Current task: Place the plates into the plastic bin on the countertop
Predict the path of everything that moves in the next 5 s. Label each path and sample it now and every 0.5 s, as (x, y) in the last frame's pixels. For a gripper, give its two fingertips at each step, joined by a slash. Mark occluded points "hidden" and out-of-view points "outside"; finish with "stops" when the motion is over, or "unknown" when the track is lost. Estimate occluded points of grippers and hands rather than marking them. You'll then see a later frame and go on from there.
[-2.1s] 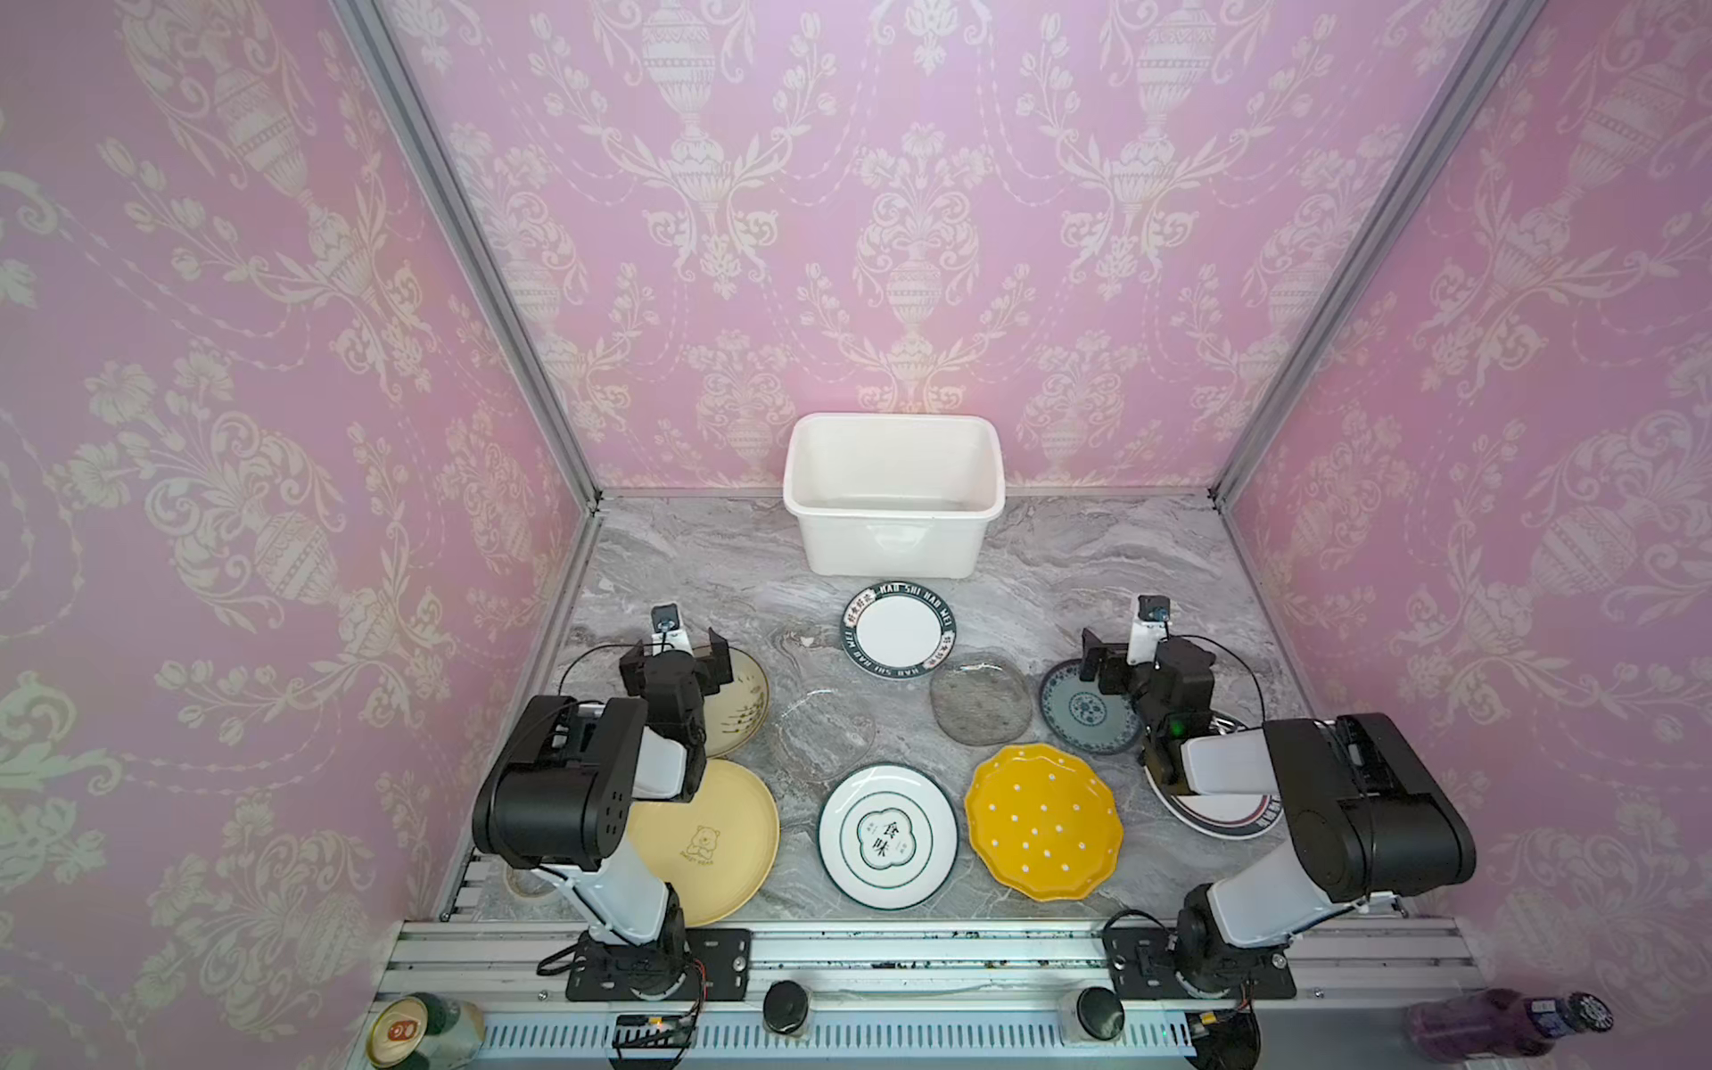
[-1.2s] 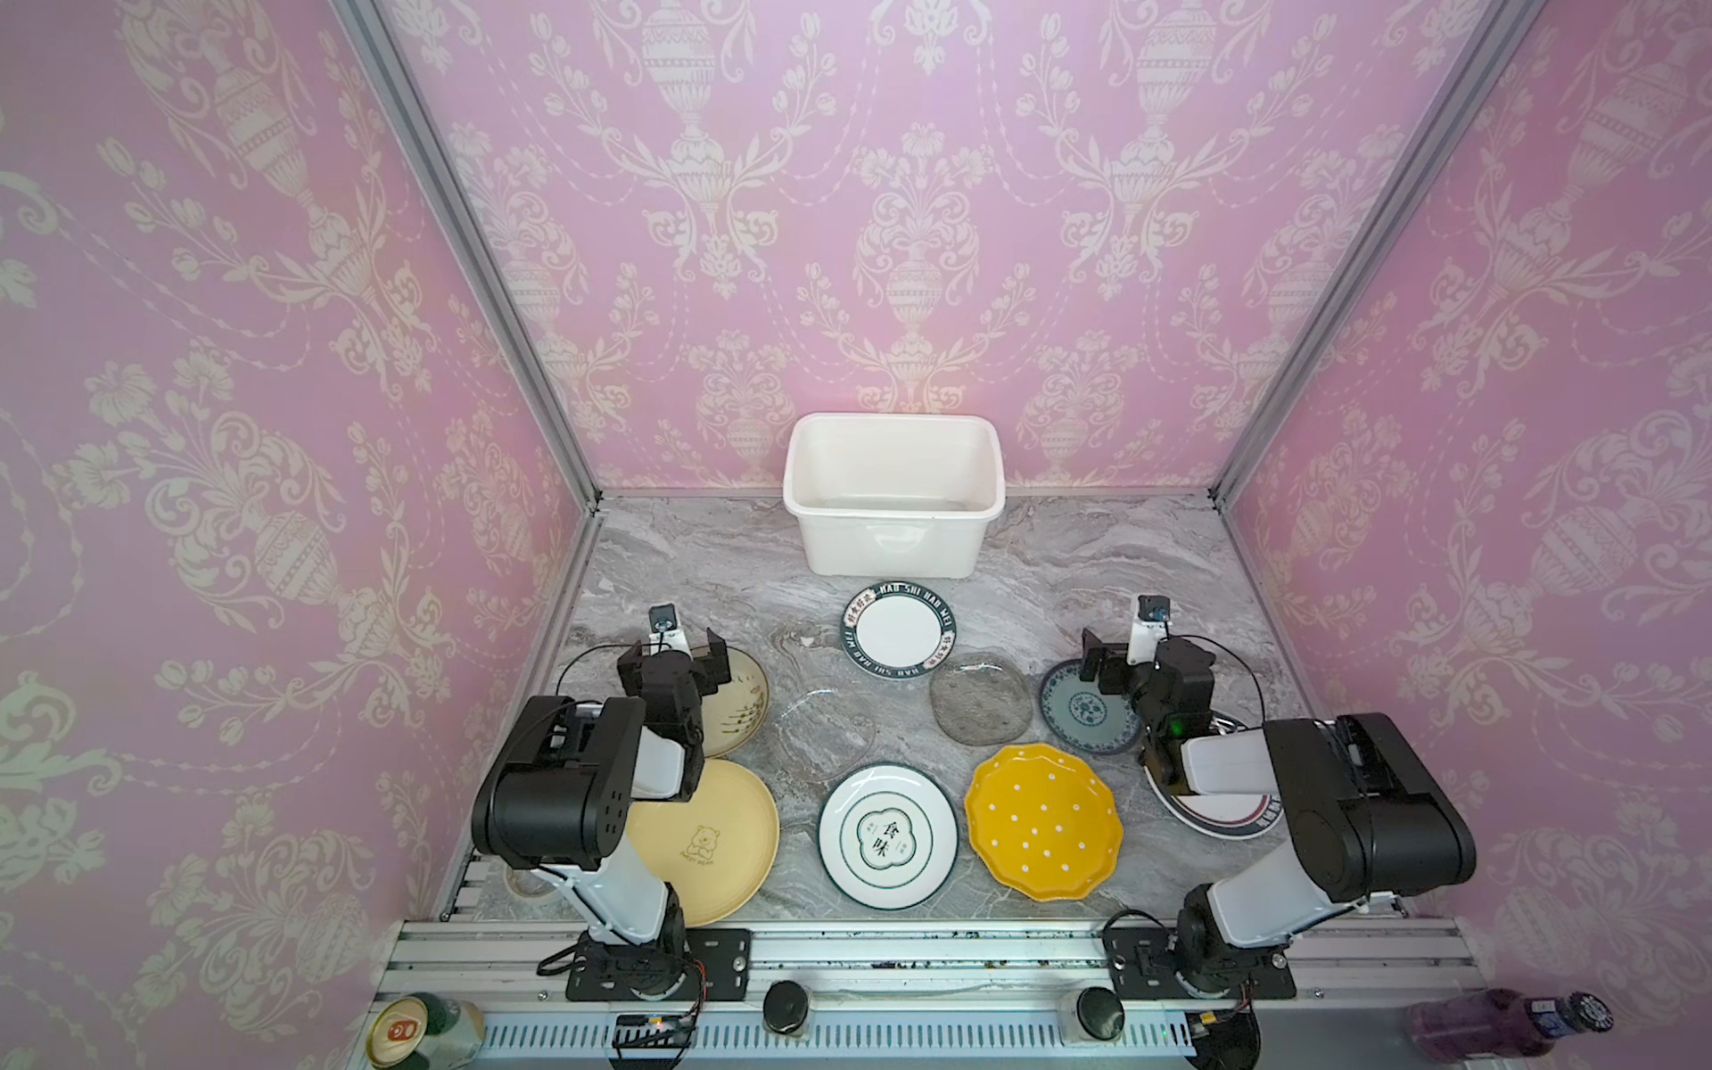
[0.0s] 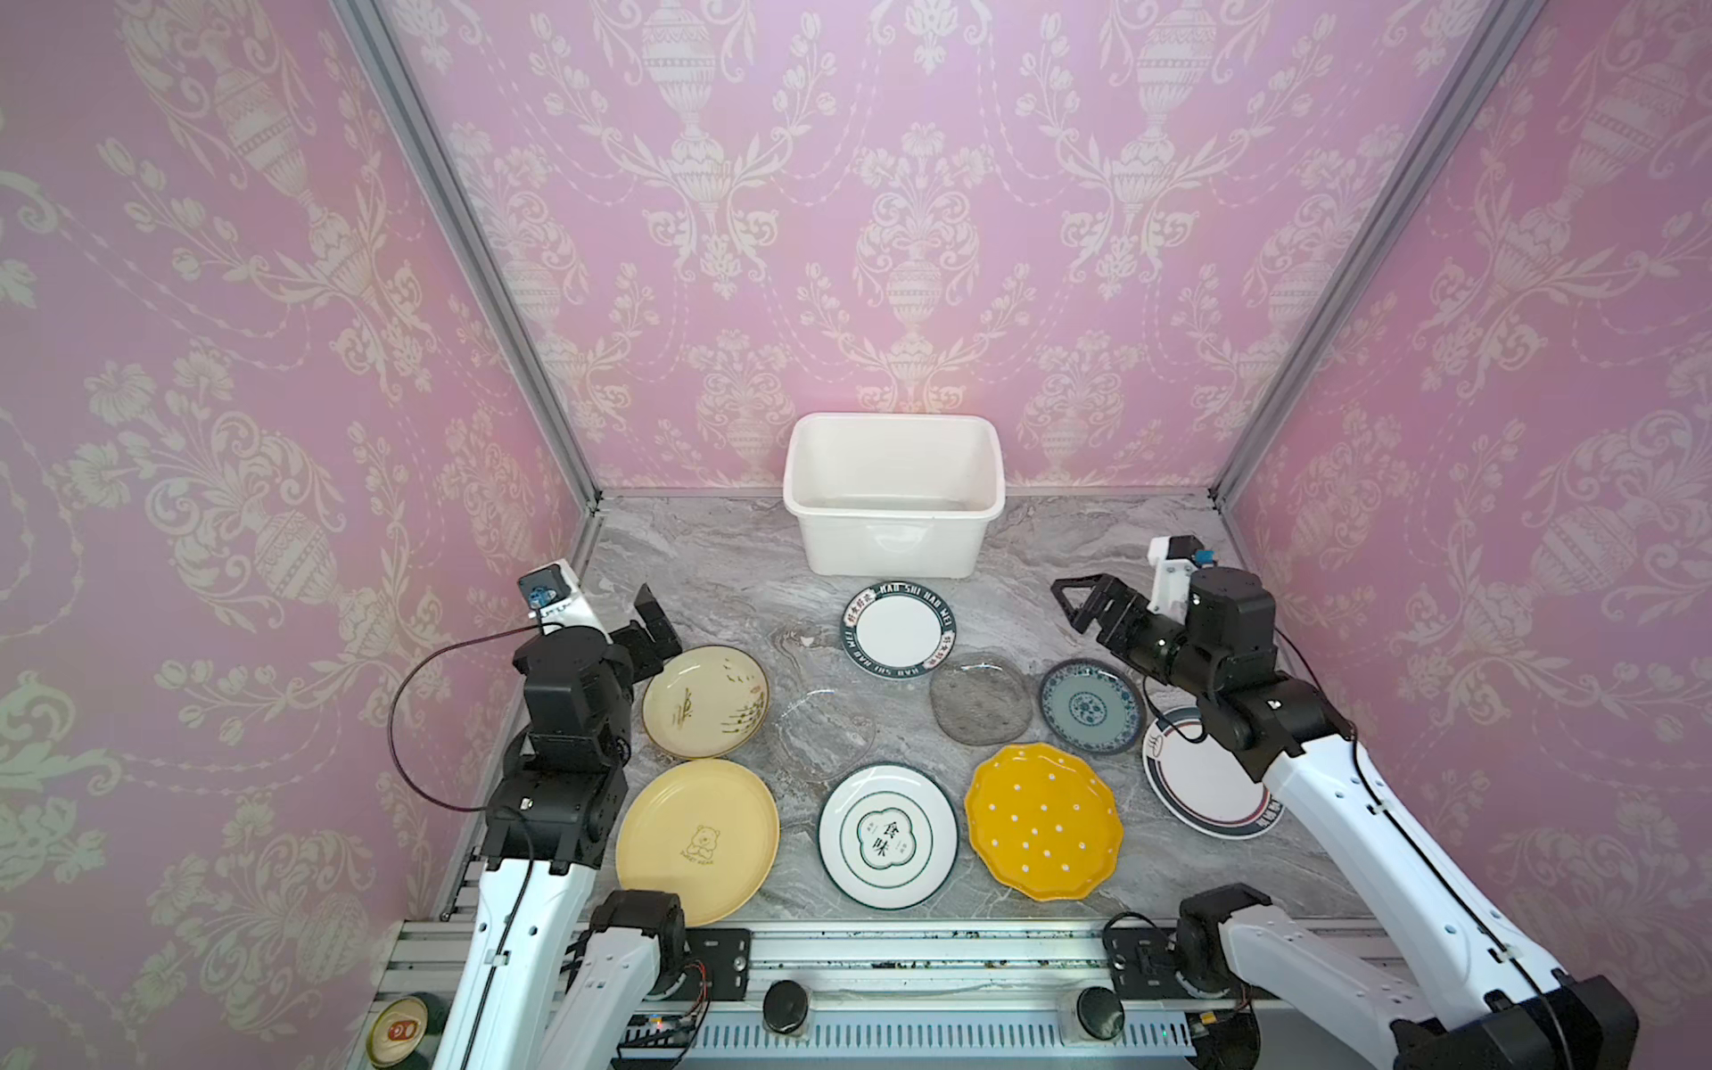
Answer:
pale yellow plate: (698, 843) (698, 843) (698, 843) (698, 843) (698, 843) (704, 812) (720, 758) (778, 640) (836, 523) (880, 447) (912, 423)
robot's left gripper: (566, 623)/(648, 591) (595, 712)/(669, 666) (584, 763)/(659, 712) (582, 763)/(657, 712) (583, 759)/(657, 708) (585, 751)/(655, 702) (595, 701)/(665, 654) (632, 602)/(695, 559) (666, 545)/(723, 507) (723, 532)/(775, 499) (772, 495)/(823, 465)
robot's right gripper: (1056, 584)/(1099, 615) (806, 755)/(854, 739) (746, 809)/(783, 789) (750, 816)/(779, 800) (758, 818)/(771, 811) (763, 800)/(765, 799) (785, 706)/(788, 705) (875, 557)/(877, 557) (927, 500)/(930, 501) (943, 464)/(945, 465) (969, 448)/(970, 449)

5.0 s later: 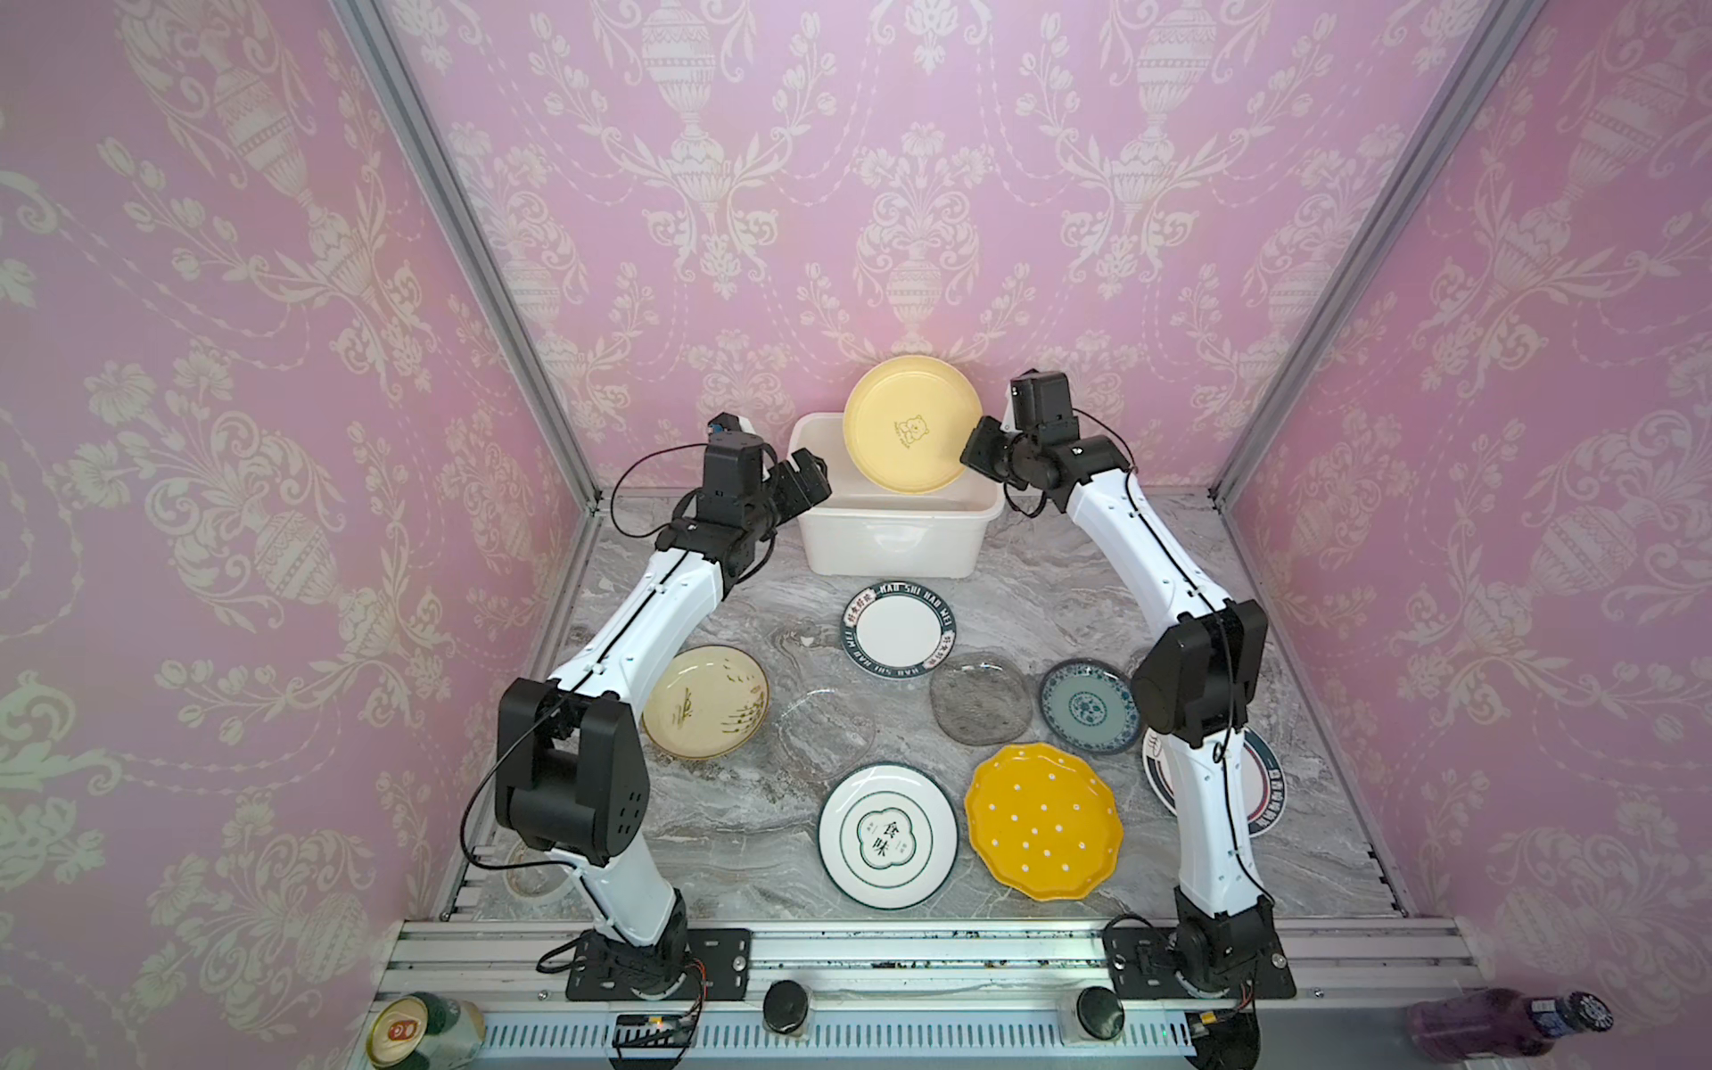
pale yellow plate: (912, 423) (909, 455) (957, 477) (1010, 494) (1031, 511) (1025, 520) (1018, 531) (1010, 548) stops
white plastic bin: (896, 492) (893, 492) (926, 505) (968, 516) (1002, 527) (1022, 536) (1038, 544) stops
robot's left gripper: (772, 495)/(823, 465) (772, 502)/(825, 475) (768, 498)/(825, 475) (770, 510)/(826, 487) (768, 517)/(824, 495) (767, 522)/(823, 501) (767, 528)/(823, 507) (765, 526)/(823, 505) (765, 526)/(823, 506) (755, 530)/(816, 514) (784, 561)/(843, 554)
robot's right gripper: (968, 448)/(970, 449) (960, 477)/(961, 478) (1006, 497)/(1007, 498) (1064, 517)/(1066, 519) (1123, 555)/(1125, 556) (1121, 541)/(1124, 542) (1067, 552)/(1069, 552) (1060, 567)/(1063, 567) (1061, 568)/(1077, 572) (1056, 523)/(1106, 539) (1081, 525)/(1137, 546)

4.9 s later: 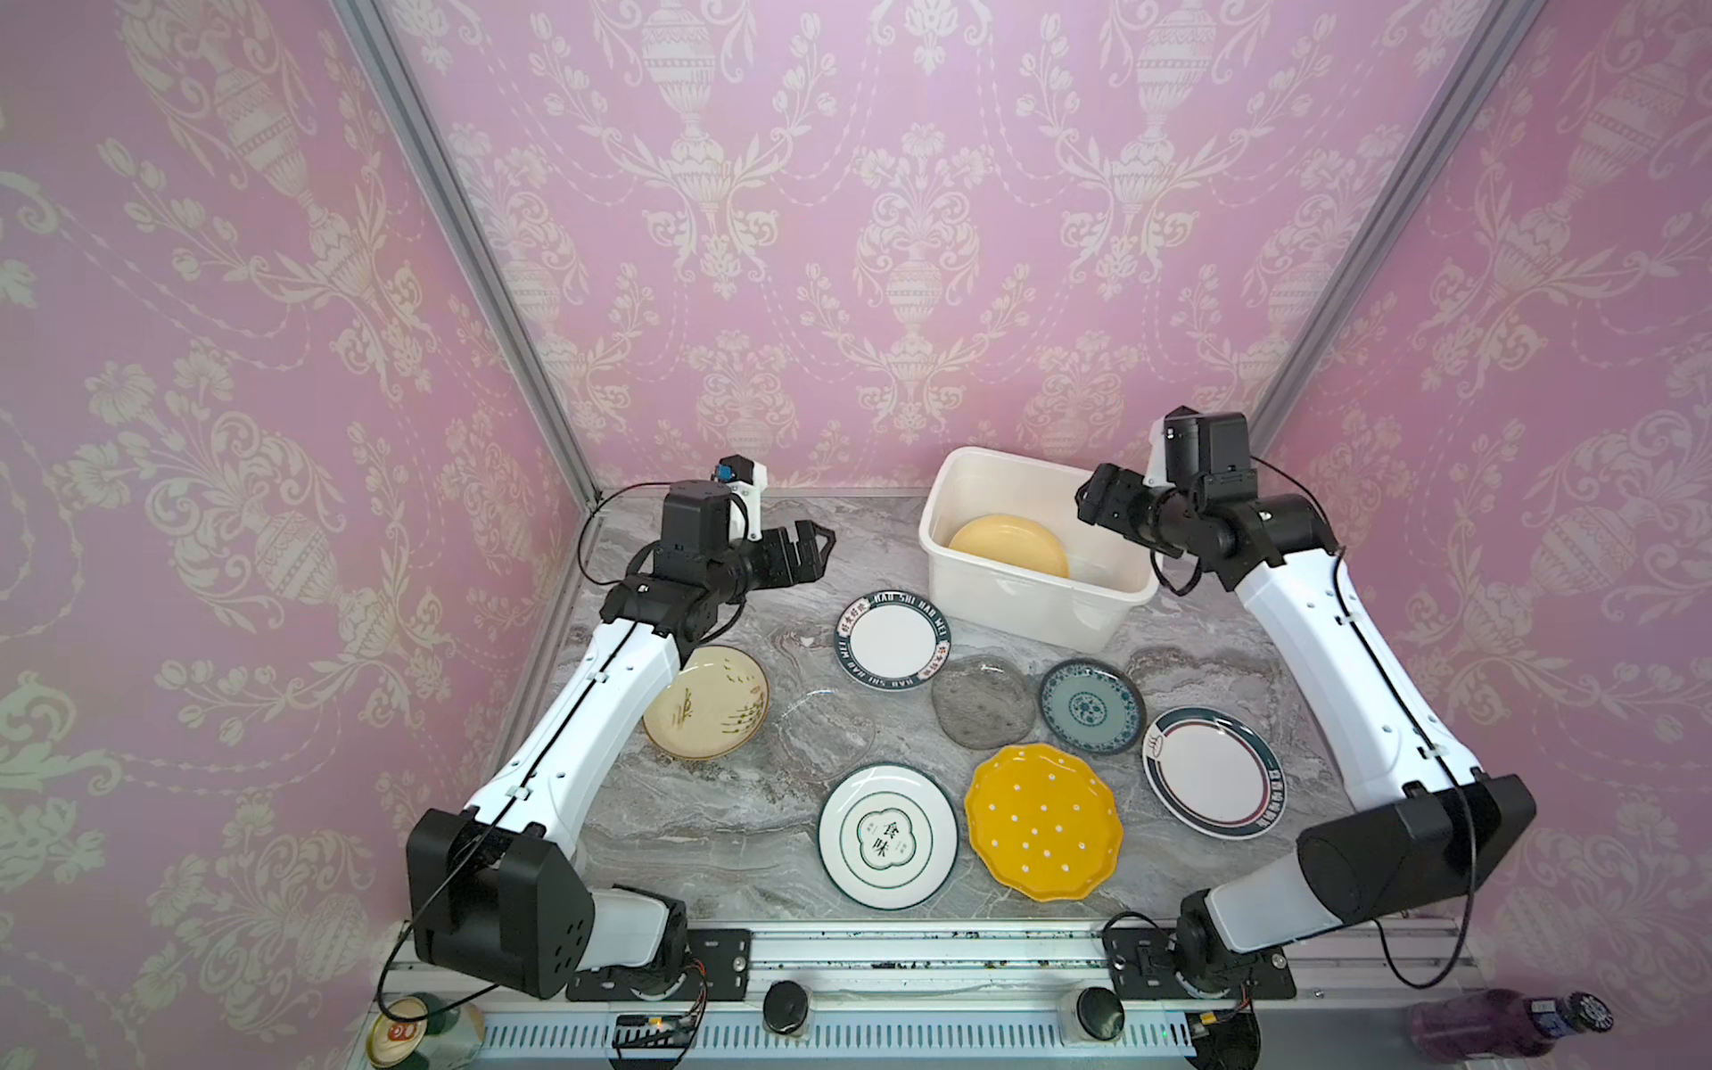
robot's left gripper: (774, 547)/(834, 539) (859, 656)/(917, 663) (915, 714)/(973, 728) (935, 756)/(991, 771) (955, 758)/(1007, 772) (971, 774)/(1017, 783) (981, 783)/(1016, 788) (985, 784)/(1017, 789) (989, 781)/(1019, 785) (992, 780)/(1018, 781) (1003, 767)/(1025, 766)
robot's right gripper: (1079, 494)/(1134, 516) (1087, 677)/(1145, 700) (1096, 800)/(1153, 831) (1091, 810)/(1148, 843) (1088, 818)/(1144, 853) (1076, 824)/(1130, 861) stops

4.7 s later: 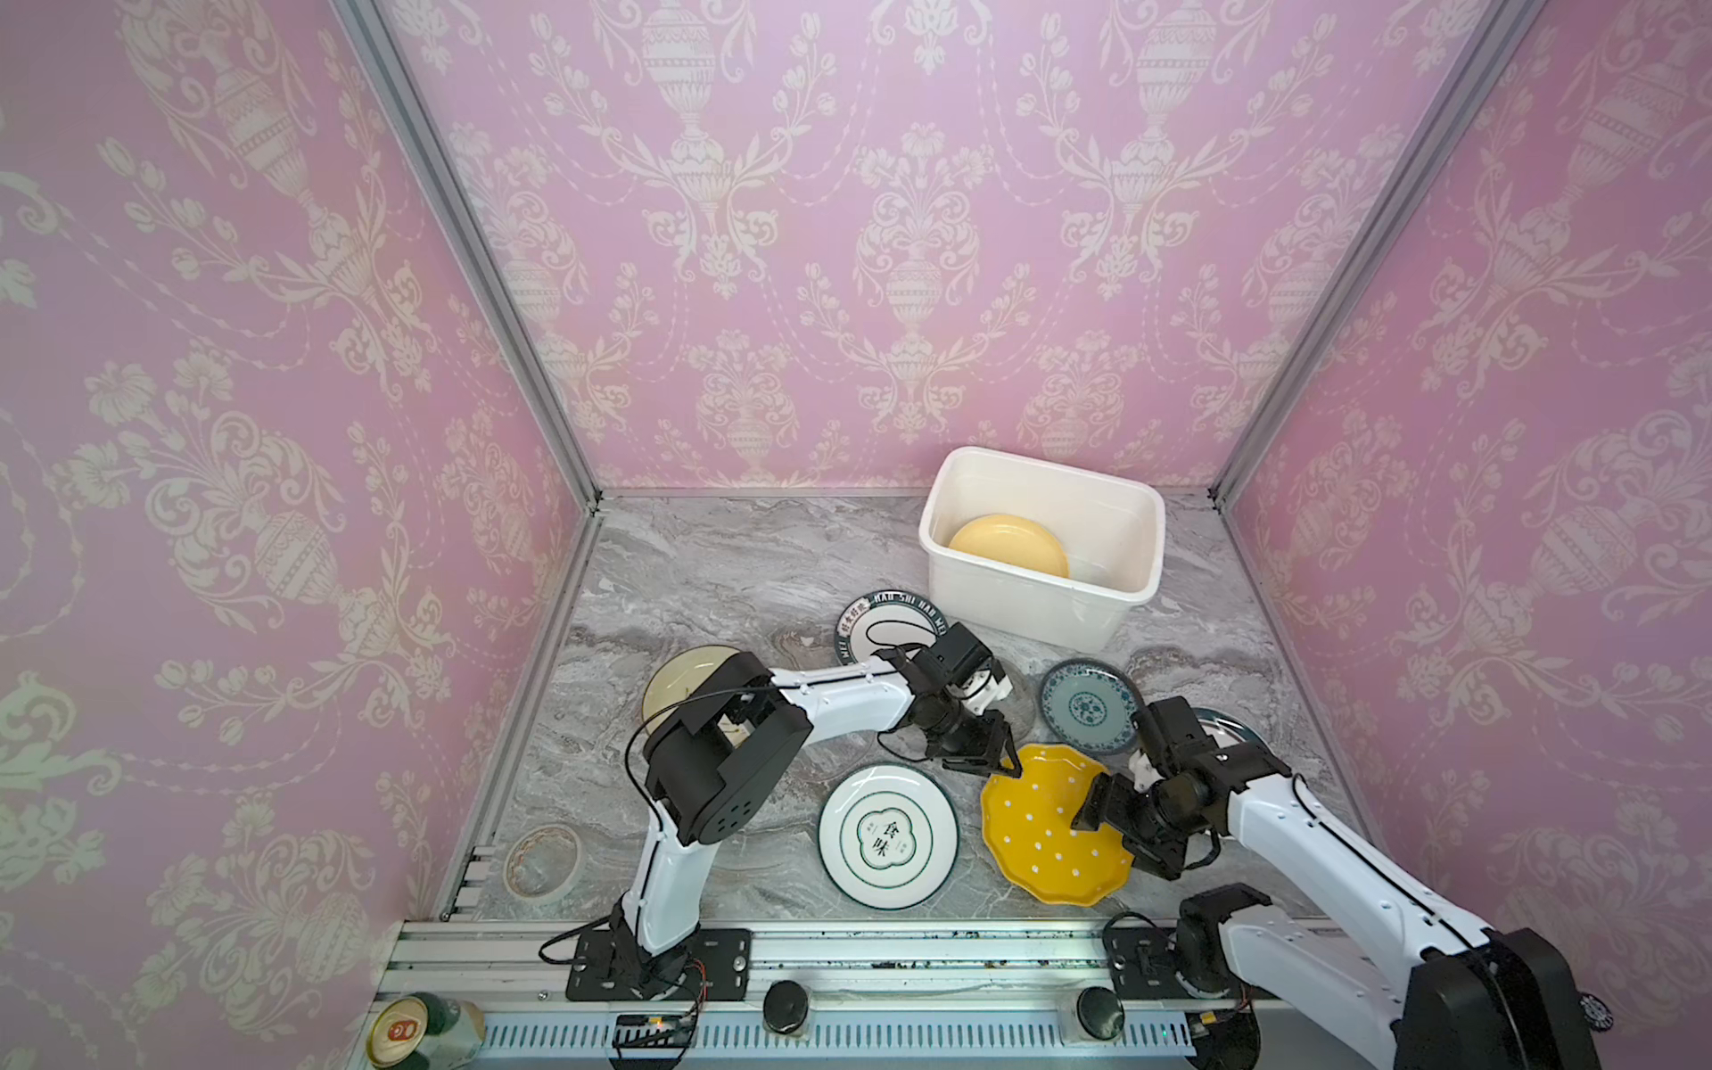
yellow polka-dot plate: (1057, 824) (1053, 823) (1049, 821) (1041, 816) (1046, 811) (1035, 746) (1033, 564) (1033, 511) (1024, 490) (1027, 484) (1033, 476)
robot's left gripper: (997, 776)/(1022, 776) (1005, 765)/(1026, 765) (999, 773)/(1023, 771) (1014, 775)/(1026, 773) (1012, 775)/(1023, 774) (998, 713)/(1009, 711) (980, 551)/(989, 545) (983, 510)/(989, 500) (977, 491)/(982, 481) (981, 488)/(986, 477) (979, 487)/(990, 462)
robot's right gripper: (1072, 825)/(1122, 858) (1073, 827)/(1122, 861) (1065, 823)/(1109, 855) (1051, 811)/(1091, 841) (1060, 783)/(1110, 816) (1077, 691)/(1124, 723) (1080, 608)/(1117, 643) (1047, 545)/(1065, 575) (1039, 511)/(1049, 530) (1042, 496)/(1046, 510) (1045, 485)/(1049, 495)

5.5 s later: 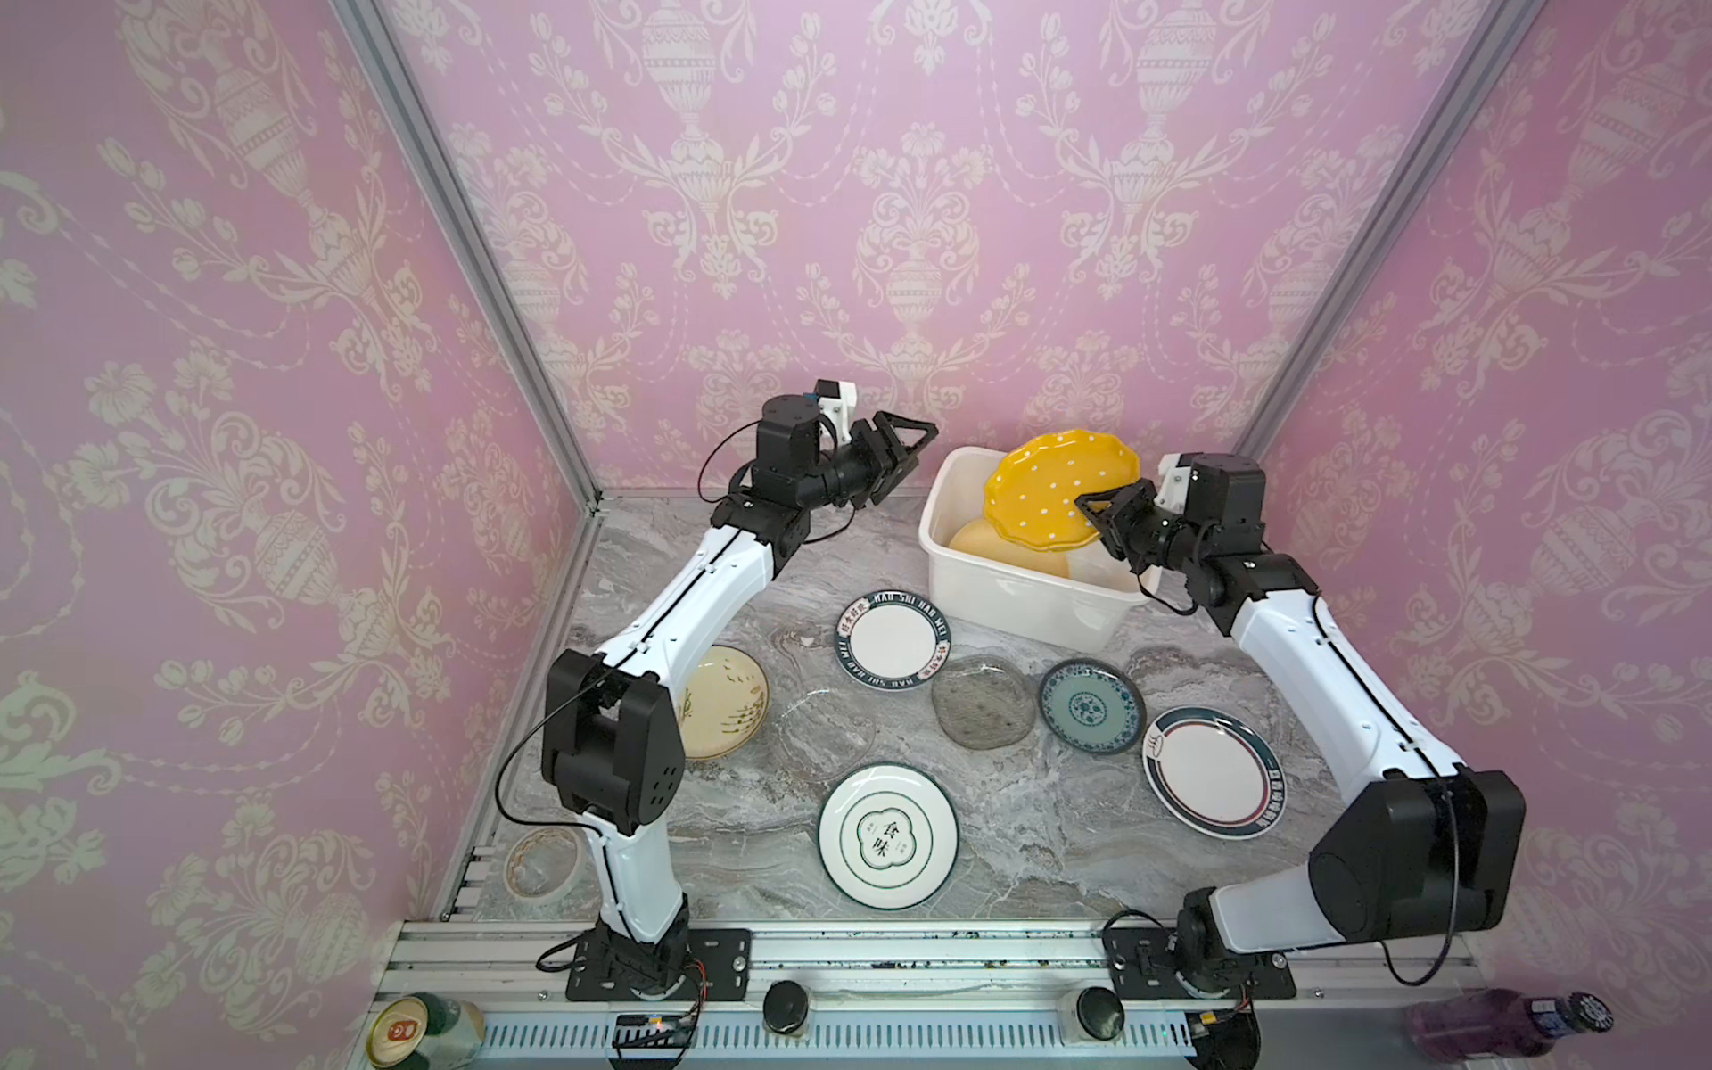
yellow polka-dot plate: (1062, 490) (1056, 501) (1034, 498) (1015, 513) (1011, 526) (1013, 536) (1010, 544) (1005, 552) stops
robot's left gripper: (916, 459)/(935, 429) (852, 446)/(888, 425) (839, 469)/(880, 449) (838, 473)/(879, 452) (838, 480)/(880, 459) (839, 481)/(880, 460) (840, 487)/(879, 466) (837, 500)/(877, 478) (827, 509)/(868, 487) (774, 507)/(838, 492) (716, 577)/(784, 554)
robot's right gripper: (1078, 498)/(1083, 508) (1069, 509)/(1075, 518) (1051, 498)/(1060, 504) (1031, 511)/(1040, 515) (1025, 531)/(1035, 534) (1028, 545)/(1037, 549) (1030, 543)/(1052, 551) (1035, 548)/(1069, 560) (1051, 548)/(1094, 562) (1076, 475)/(1137, 496) (1076, 505)/(1123, 526)

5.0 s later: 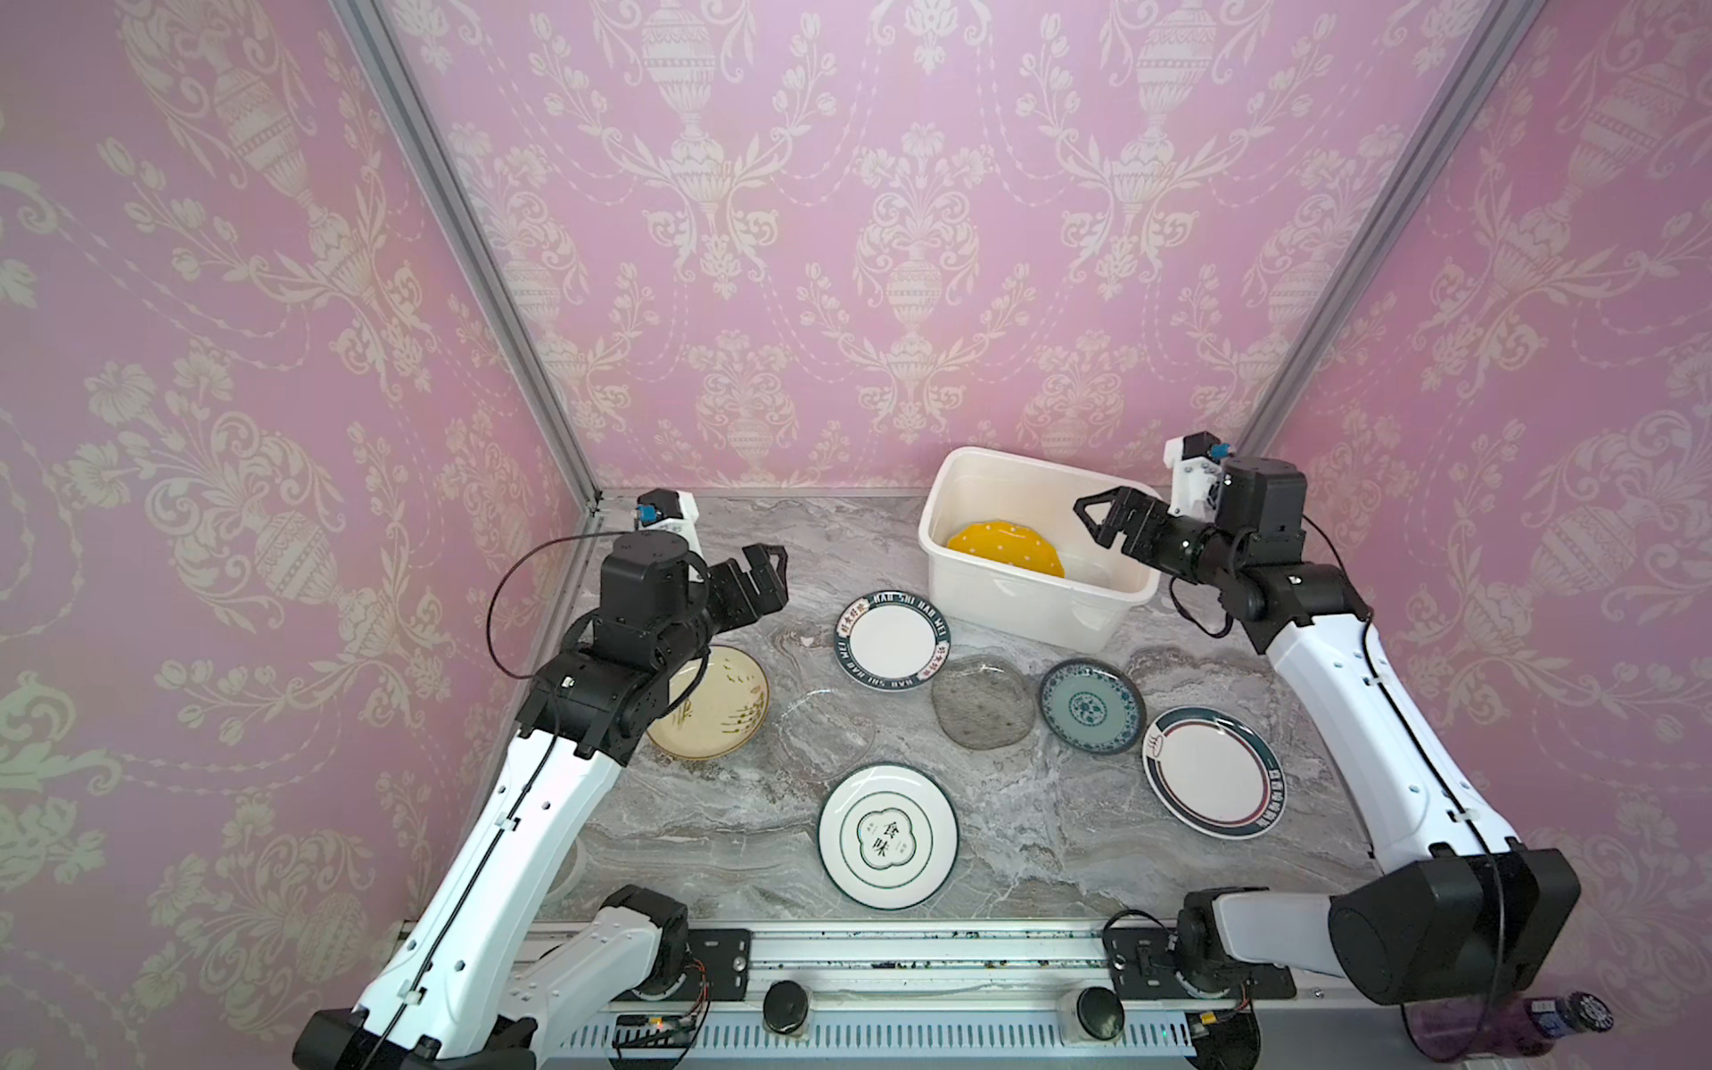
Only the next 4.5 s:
white plate with central motif: (888, 835) (888, 835) (888, 835) (888, 835) (889, 836) (888, 843) (883, 856) (883, 865) (891, 875) (893, 877)
robot's left gripper: (716, 577)/(784, 554) (757, 729)/(818, 697) (788, 823)/(846, 789) (804, 825)/(852, 789) (822, 818)/(860, 786) (826, 820)/(857, 792) (829, 823)/(860, 796) (835, 815)/(867, 788) (838, 812)/(867, 787) (822, 819)/(862, 796)
robot's right gripper: (1076, 505)/(1123, 526) (945, 722)/(989, 714) (920, 805)/(960, 790) (900, 802)/(937, 789) (898, 803)/(931, 791) (903, 805)/(929, 796) (911, 808)/(921, 805) (924, 800)/(924, 800) (924, 798)/(931, 796) (933, 749)/(961, 747)

